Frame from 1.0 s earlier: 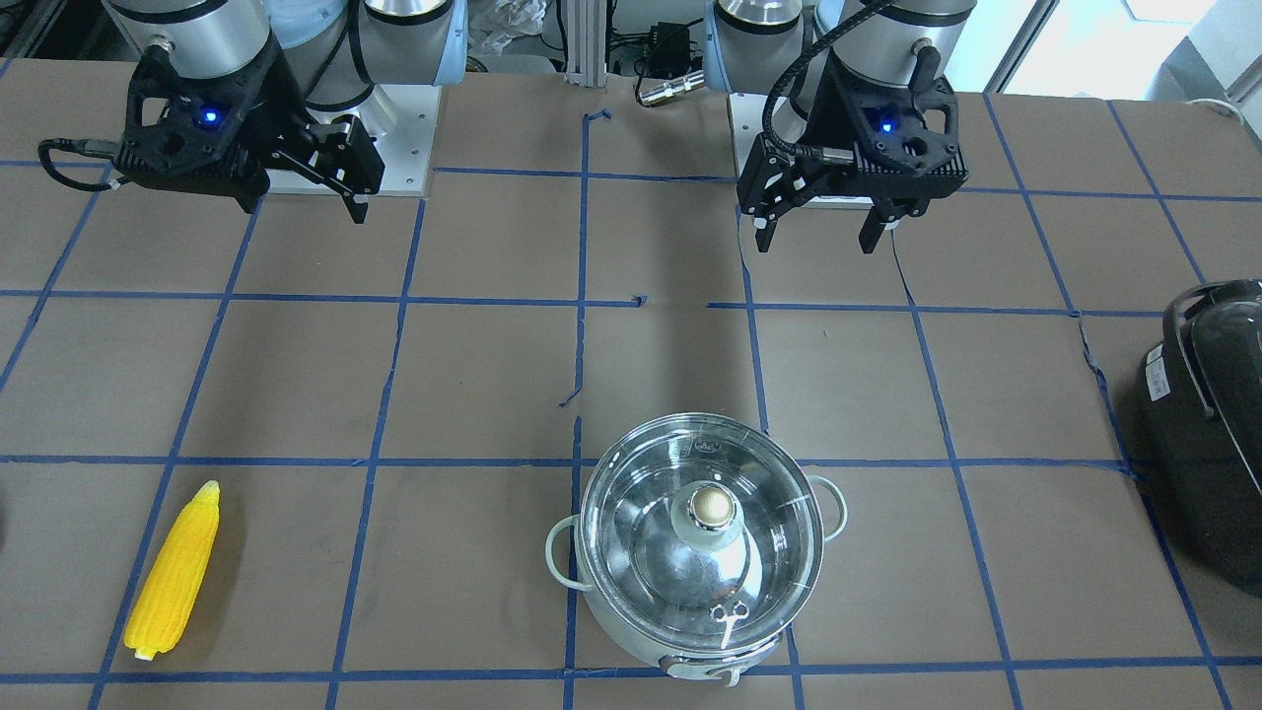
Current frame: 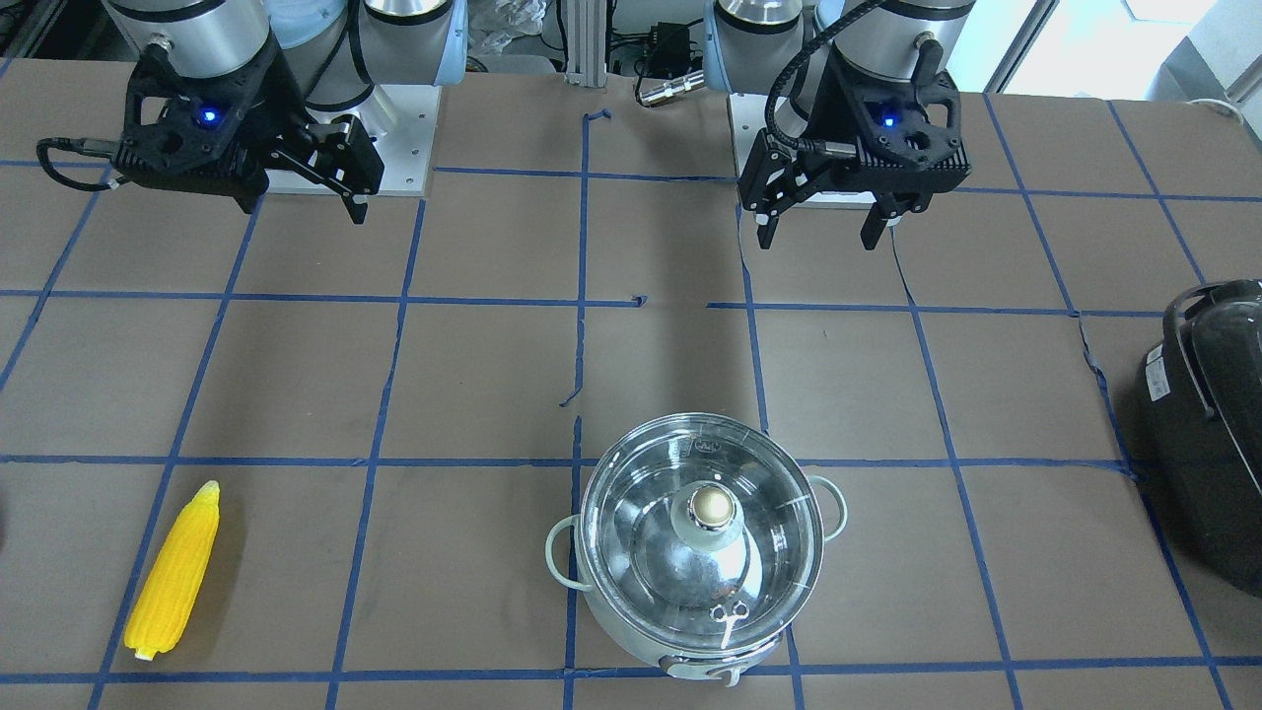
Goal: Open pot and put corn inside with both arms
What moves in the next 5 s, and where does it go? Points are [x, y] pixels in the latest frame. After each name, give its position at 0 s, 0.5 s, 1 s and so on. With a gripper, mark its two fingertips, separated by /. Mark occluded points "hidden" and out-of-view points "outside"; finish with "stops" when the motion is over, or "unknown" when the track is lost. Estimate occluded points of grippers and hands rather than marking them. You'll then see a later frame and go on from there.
yellow corn cob: [174, 570] [174, 570] [174, 570] [174, 570] [174, 570] [174, 570] [174, 570] [174, 570] [174, 570] [174, 571] [212, 572]
glass pot lid: [702, 532] [702, 532] [702, 532] [702, 532] [702, 532] [702, 532] [702, 532] [702, 532] [702, 532] [704, 532] [740, 523]
robot's left gripper: [860, 246]/[765, 245] [860, 245]/[765, 245] [860, 244]/[766, 244] [860, 244]/[765, 243] [861, 244]/[766, 244] [864, 290]/[771, 293] [837, 414]/[744, 419] [772, 483]/[682, 490] [752, 507]/[663, 513] [732, 511]/[679, 514] [739, 511]/[689, 513]
robot's right gripper: [348, 215]/[246, 204] [348, 215]/[246, 204] [345, 214]/[243, 203] [344, 215]/[241, 204] [338, 232]/[237, 219] [252, 353]/[160, 331] [245, 467]/[163, 446] [228, 504]/[146, 487] [221, 523]/[143, 506] [215, 546]/[142, 530] [183, 553]/[151, 546]

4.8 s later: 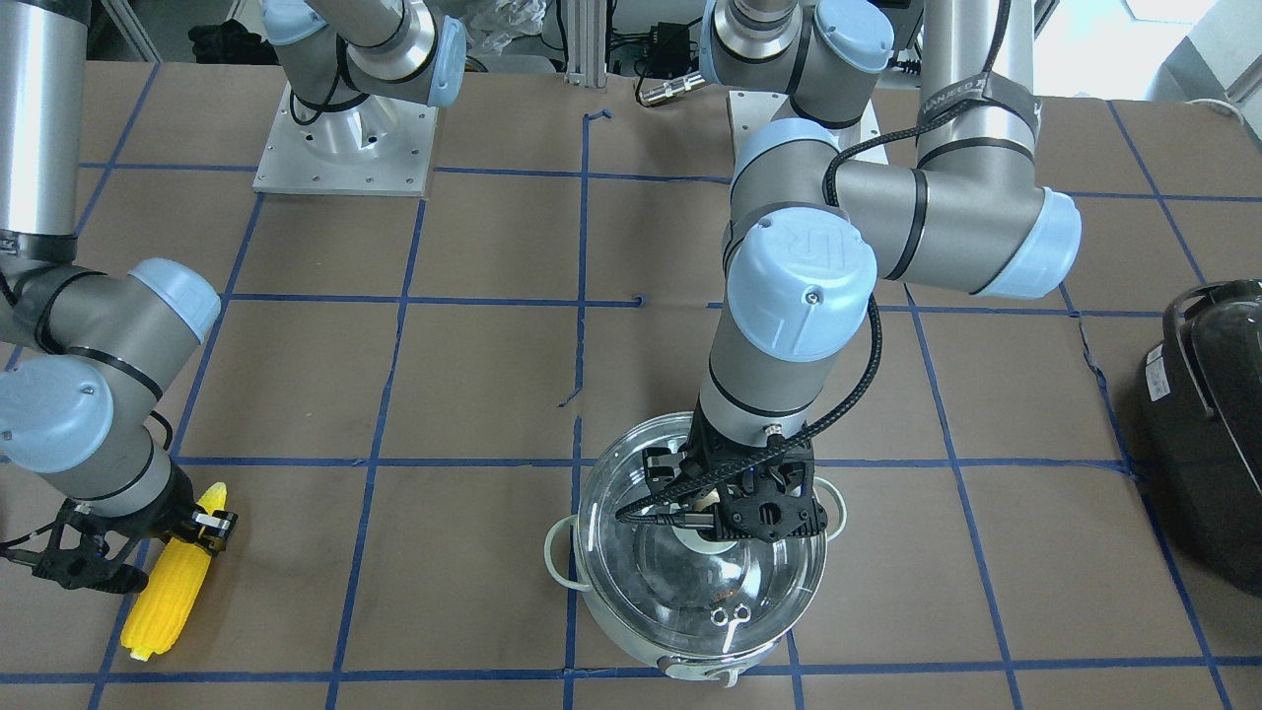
yellow corn cob: [176, 572] [272, 572] [378, 567] [603, 503] [692, 512] [722, 524] [715, 536] stops
glass pot lid: [706, 532] [796, 508] [885, 484] [955, 468] stops
robot's left gripper: [733, 512]/[684, 514] [786, 493]/[735, 497] [916, 466]/[868, 466] [994, 454]/[951, 454] [988, 454]/[949, 454] [978, 449]/[941, 450] [974, 447]/[939, 448] [1010, 449]/[946, 450] [1035, 416]/[952, 415] [955, 342]/[859, 346] [891, 276]/[791, 276]
robot's right gripper: [194, 550]/[158, 541] [183, 558]/[148, 552] [390, 521]/[349, 517] [627, 456]/[597, 459] [712, 468]/[686, 473] [698, 496]/[670, 501] [686, 508]/[631, 513] [667, 494]/[576, 497] [491, 361]/[390, 351] [379, 280]/[276, 268] [352, 254]/[249, 242]

